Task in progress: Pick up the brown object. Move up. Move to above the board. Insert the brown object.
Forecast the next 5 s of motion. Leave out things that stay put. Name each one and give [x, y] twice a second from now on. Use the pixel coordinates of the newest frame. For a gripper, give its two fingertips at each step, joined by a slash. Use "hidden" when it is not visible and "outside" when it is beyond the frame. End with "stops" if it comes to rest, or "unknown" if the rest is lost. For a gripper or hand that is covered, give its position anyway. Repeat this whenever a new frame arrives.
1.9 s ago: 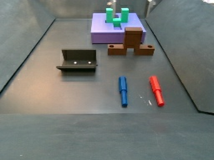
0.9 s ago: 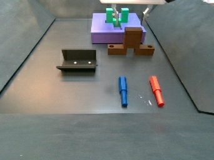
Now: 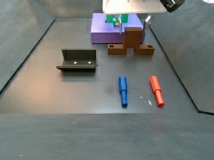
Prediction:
brown T-shaped block: [132, 42] [132, 42] [132, 41] [132, 41] [133, 40] [136, 31] [139, 13] hidden hidden hidden hidden
gripper: [120, 32]/[143, 32] [121, 38]/[142, 37] [127, 38]/[136, 37] [126, 37]/[136, 36] [127, 35]/[137, 34] [129, 29]/[139, 28] outside outside outside outside outside

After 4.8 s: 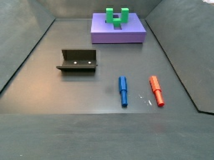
brown T-shaped block: hidden hidden hidden hidden [117, 1] [118, 3] [119, 6] [118, 11] [119, 13] [118, 15] [117, 15]
gripper: outside outside outside outside outside outside outside [117, 0]/[117, 3] [117, 3]/[117, 6] [116, 5]/[117, 8] [113, 5]/[114, 8]

